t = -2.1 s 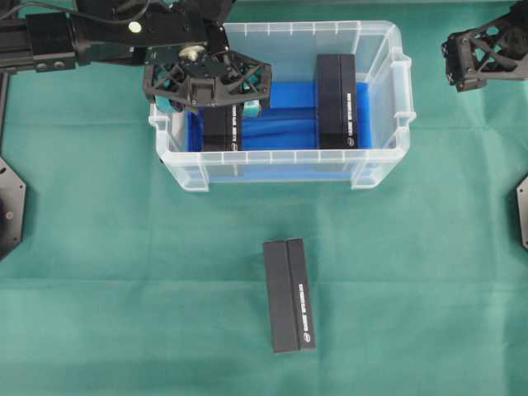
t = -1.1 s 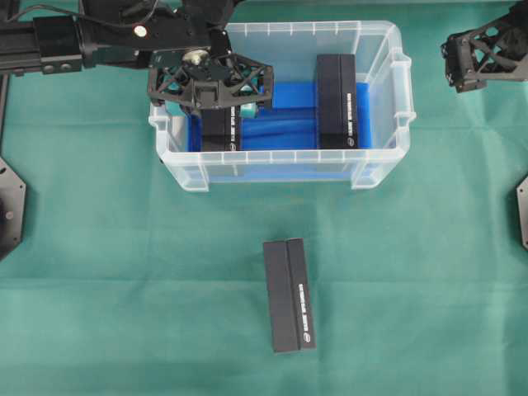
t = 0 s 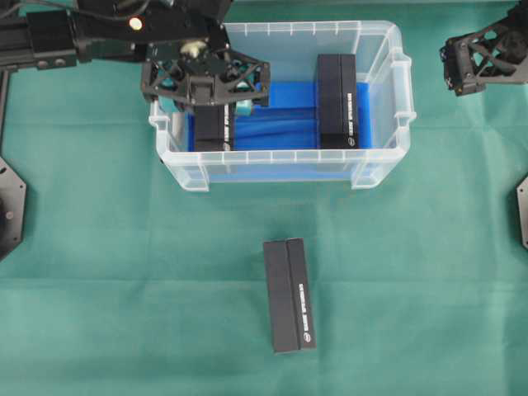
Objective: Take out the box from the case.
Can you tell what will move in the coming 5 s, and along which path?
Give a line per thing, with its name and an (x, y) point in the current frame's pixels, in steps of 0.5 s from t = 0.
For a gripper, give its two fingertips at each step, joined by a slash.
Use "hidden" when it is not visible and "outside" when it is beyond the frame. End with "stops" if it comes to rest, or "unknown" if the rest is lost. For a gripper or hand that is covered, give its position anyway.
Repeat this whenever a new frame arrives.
black box: (214, 102) (209, 87) (200, 71) (196, 65) (194, 69) (193, 74) (189, 97) (183, 193) (163, 281) (156, 294) (152, 291)
left gripper: (175, 106)/(242, 108) (156, 77)/(234, 75) (136, 53)/(223, 49) (128, 46)/(218, 41) (126, 50)/(217, 46) (124, 55)/(216, 53) (119, 80)/(213, 78) (109, 191)/(208, 196) (188, 304)/(191, 264) (180, 320)/(182, 272) (178, 318)/(181, 262)

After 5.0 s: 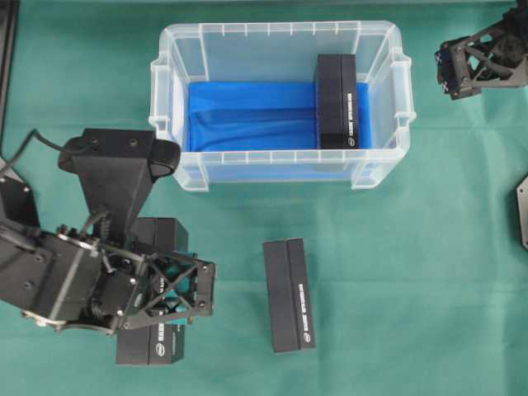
black box: (152, 291) (165, 293) (183, 282) (185, 284) stops
left gripper: (177, 318)/(181, 262) (188, 311)/(191, 271) (203, 304)/(205, 264) (206, 306)/(207, 265) (209, 310)/(210, 266) (211, 313)/(213, 266) (216, 316)/(218, 267) (176, 300)/(178, 242) (158, 292)/(160, 232) (95, 298)/(101, 238) (62, 273)/(66, 220)

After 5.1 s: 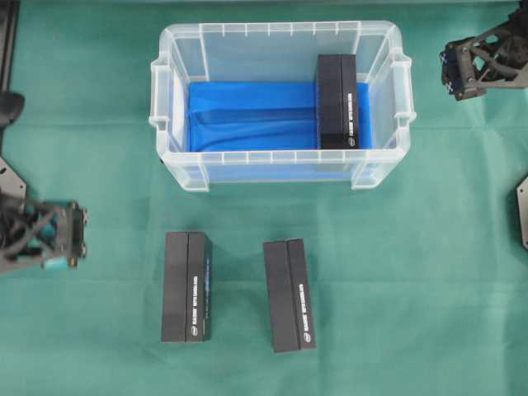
left gripper: (58, 265)/(61, 215) (73, 161)/(72, 119) (78, 97)/(74, 61) (79, 81)/(73, 48) (82, 81)/(76, 48) stops
right gripper: (450, 88)/(443, 57) (451, 89)/(445, 58) (452, 89)/(446, 58) (452, 89)/(446, 58) (430, 91)/(424, 59) (382, 93)/(376, 62) (328, 95)/(322, 64) (306, 96)/(300, 65) (306, 96)/(300, 65) (306, 96)/(300, 66) (306, 100)/(299, 70)

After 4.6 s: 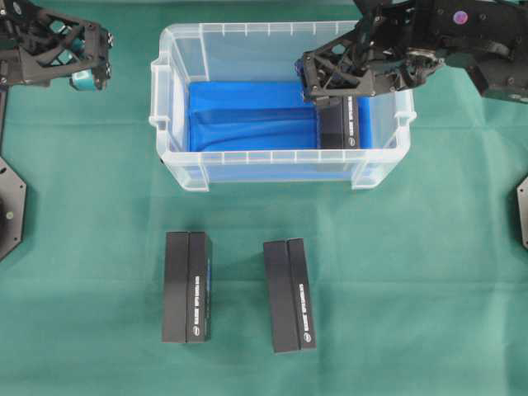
black box: (337, 104) (337, 104) (337, 104) (337, 104) (337, 104) (337, 104) (337, 104) (337, 104) (341, 100) (349, 87) (356, 69)
right gripper: (306, 97)/(299, 66) (306, 101)/(299, 71) (304, 104)/(297, 75) (305, 96)/(356, 89) (305, 97)/(362, 91) (309, 97)/(362, 93) (313, 97)/(360, 93) (314, 97)/(358, 92) (317, 92)/(362, 87) (322, 73)/(371, 70) (327, 50)/(381, 46)

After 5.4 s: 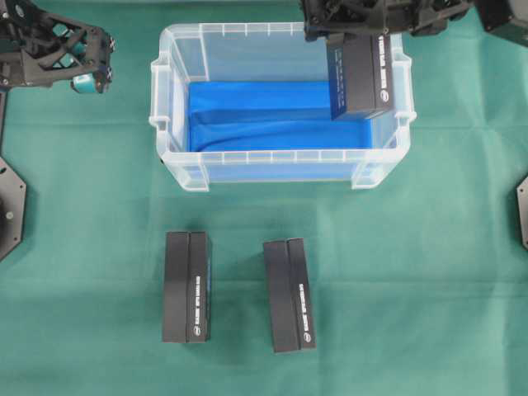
black box: (359, 54) (362, 51) (363, 51) (363, 51) (364, 50) (366, 92) (369, 164) (373, 244) (368, 275) (363, 288) (364, 294)
right gripper: (328, 33)/(387, 30) (331, 31)/(391, 27) (331, 30)/(392, 27) (331, 30)/(392, 27) (332, 30)/(393, 26) (333, 78)/(394, 74) (335, 158)/(399, 152) (338, 247)/(406, 240) (337, 284)/(402, 277) (335, 295)/(393, 288) (337, 297)/(390, 291)

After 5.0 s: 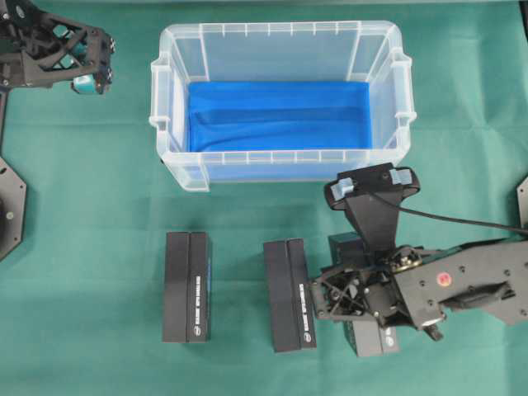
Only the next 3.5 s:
right gripper: (337, 297)/(390, 291) (339, 295)/(390, 289) (336, 294)/(392, 288) (335, 292)/(395, 285) (334, 289)/(399, 283) (350, 285)/(394, 270) (369, 281)/(389, 256) (388, 276)/(383, 242)

